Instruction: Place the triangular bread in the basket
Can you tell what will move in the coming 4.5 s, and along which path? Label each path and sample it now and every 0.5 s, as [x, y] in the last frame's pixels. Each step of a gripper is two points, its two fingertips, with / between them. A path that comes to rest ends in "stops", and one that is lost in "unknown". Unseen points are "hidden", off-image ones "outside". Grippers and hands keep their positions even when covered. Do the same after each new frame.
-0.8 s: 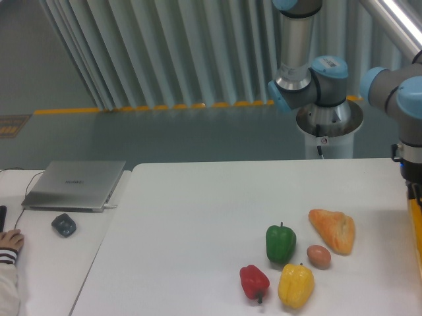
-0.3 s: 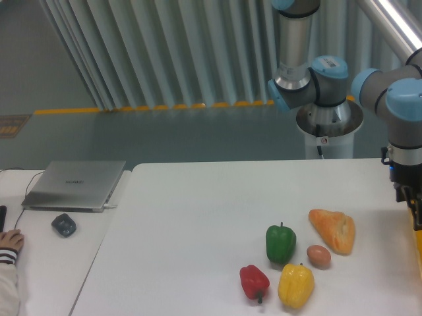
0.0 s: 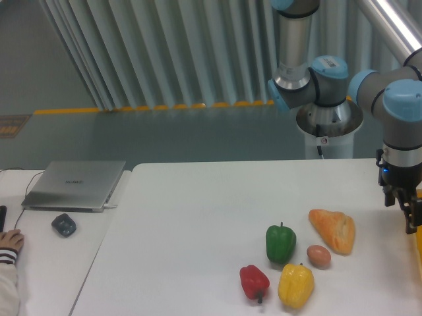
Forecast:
triangular bread: [334, 230] [334, 230] [334, 230] [331, 229] [333, 228] [340, 223] [347, 219] hidden hidden hidden
gripper: [413, 230]/[391, 205] [387, 235]/[363, 211] [369, 232]/[341, 211] [352, 239]/[329, 216] [340, 233]/[336, 228] [343, 222]/[343, 222] [363, 214]/[363, 214] [412, 213]/[412, 213] outside outside

